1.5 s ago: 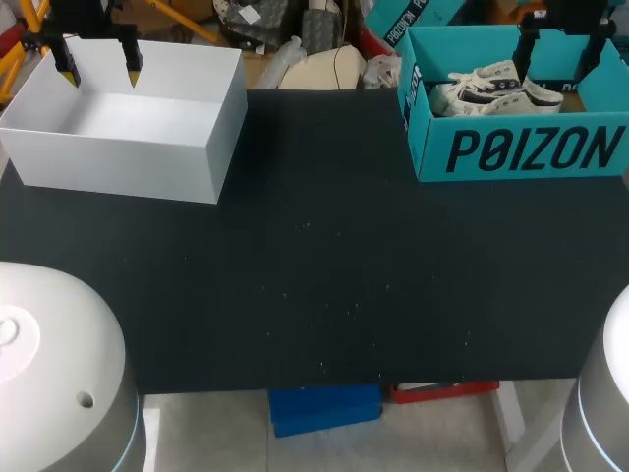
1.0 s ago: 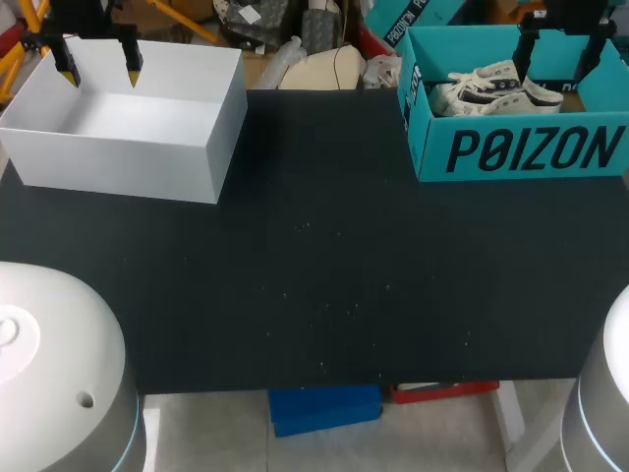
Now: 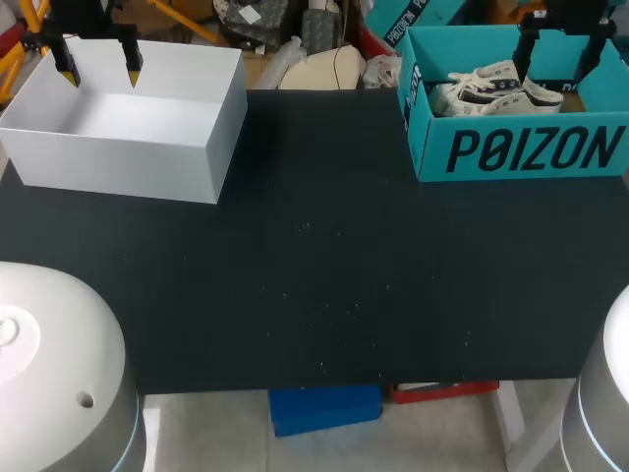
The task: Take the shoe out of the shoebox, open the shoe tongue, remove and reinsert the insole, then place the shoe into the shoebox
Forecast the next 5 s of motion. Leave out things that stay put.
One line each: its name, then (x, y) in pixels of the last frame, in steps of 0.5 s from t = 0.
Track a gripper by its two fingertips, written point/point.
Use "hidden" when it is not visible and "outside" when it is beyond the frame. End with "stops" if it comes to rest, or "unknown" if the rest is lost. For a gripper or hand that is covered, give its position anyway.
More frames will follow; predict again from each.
robot's right gripper: (522, 82)/(572, 81) (522, 82)/(572, 81) (514, 76)/(562, 72) (511, 91)/(548, 68) (519, 92)/(533, 59) (516, 86)/(514, 79) (509, 90)/(506, 84) (507, 97)/(505, 92) (507, 103)/(506, 98) (507, 119)/(505, 114) (506, 126)/(505, 121)

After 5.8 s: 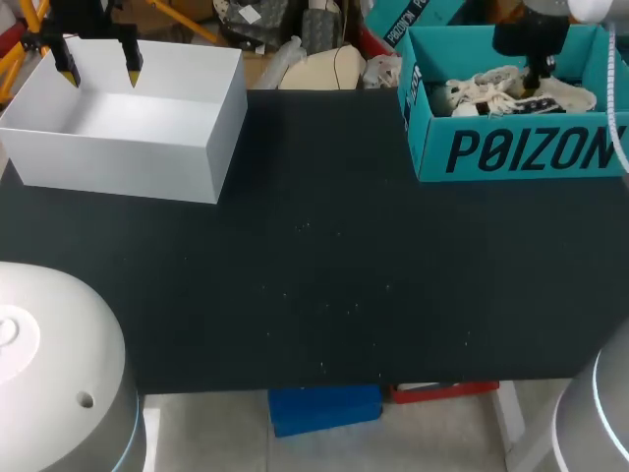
black and white canvas sneaker: (523, 104) (460, 123) (397, 141) (334, 159) (309, 227) (305, 247) (307, 255) (309, 261) stops
white and blue insole: hidden hidden hidden (340, 162) (315, 231) (311, 251) (313, 258) (314, 265) stops
robot's right gripper: (522, 97)/(522, 97) (528, 47)/(528, 46) (446, 40)/(446, 39) (342, 135)/(342, 134) (310, 215)/(310, 215) (313, 235)/(313, 235) (317, 246)/(317, 240) (321, 241)/(327, 209) (337, 206)/(340, 165) (362, 205)/(363, 164) (363, 206)/(364, 165)

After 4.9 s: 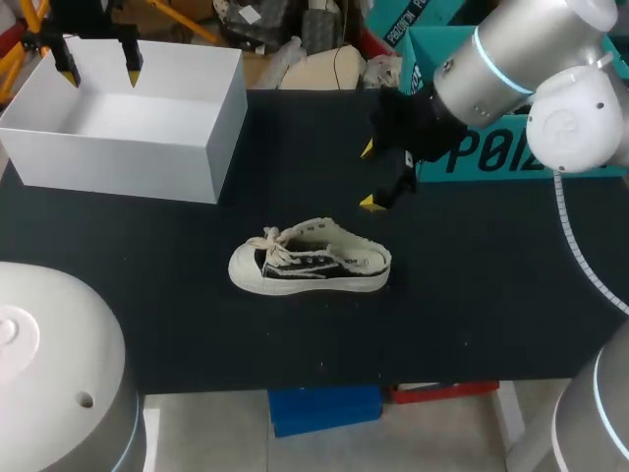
robot's left gripper: (81, 83)/(132, 84) (81, 83)/(132, 84) (81, 83)/(132, 84) (81, 83)/(132, 84) (81, 83)/(132, 84) (81, 83)/(132, 84) (81, 83)/(132, 84) (81, 83)/(132, 84) (81, 83)/(132, 84) (81, 83)/(132, 84) (92, 79)/(144, 75)
robot's right gripper: (363, 206)/(364, 165) (364, 206)/(365, 165) (361, 204)/(361, 162) (371, 222)/(370, 180) (377, 253)/(376, 211) (377, 267)/(377, 226) (373, 273)/(373, 234) (368, 279)/(369, 241) (362, 284)/(364, 246) (359, 285)/(360, 253) (359, 284)/(360, 252)

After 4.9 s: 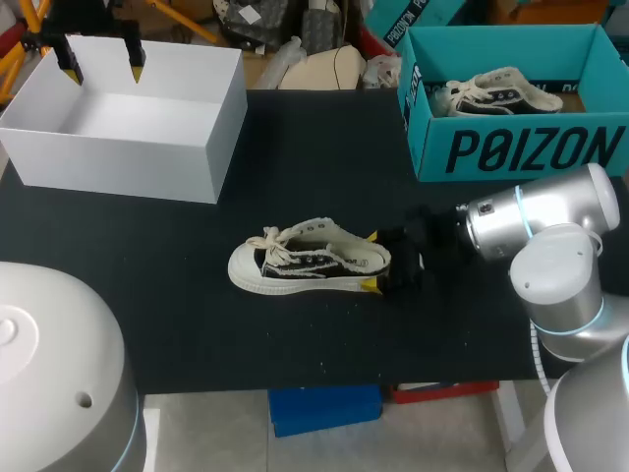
robot's left gripper: (83, 82)/(134, 81) (147, 99)/(199, 96) (200, 147)/(255, 151) (198, 148)/(253, 153) (211, 174)/(267, 179) (255, 207)/(309, 217) (287, 227)/(338, 239) (290, 236)/(336, 250) (282, 239)/(325, 256) (295, 249)/(307, 256) (307, 246)/(308, 246)

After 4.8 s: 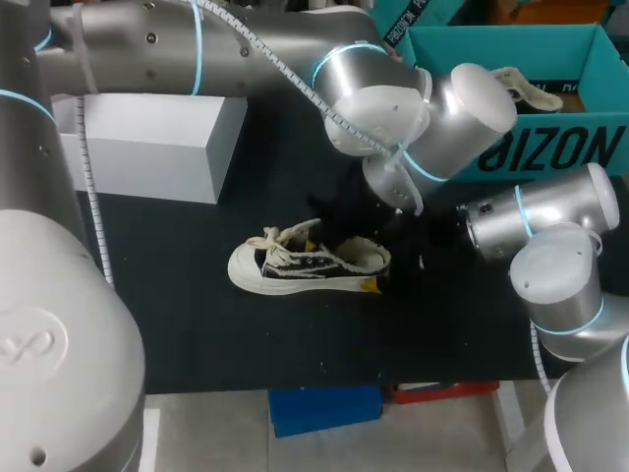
robot's left gripper: (309, 252)/(309, 252) (294, 233)/(295, 234) (244, 222)/(263, 228) (197, 221)/(246, 233) (190, 240)/(239, 251) (210, 220)/(257, 231) (252, 216)/(260, 219) (260, 219)/(260, 219) (280, 220)/(280, 220) (304, 225)/(304, 225) (317, 242)/(317, 242)

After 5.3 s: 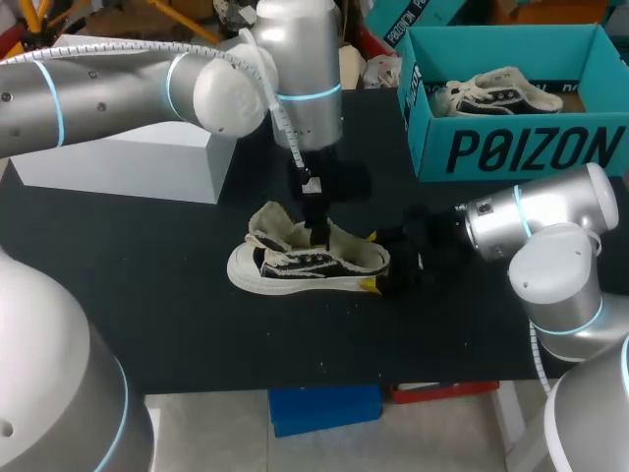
robot's left gripper: (323, 254)/(323, 254) (327, 270)/(327, 270) (327, 282)/(327, 282) (327, 275)/(326, 287) (317, 269)/(316, 286) (314, 264)/(313, 283) (314, 254)/(315, 272) (314, 267)/(314, 270) (313, 268)/(313, 269) (310, 259)/(310, 259) (311, 264)/(311, 264)

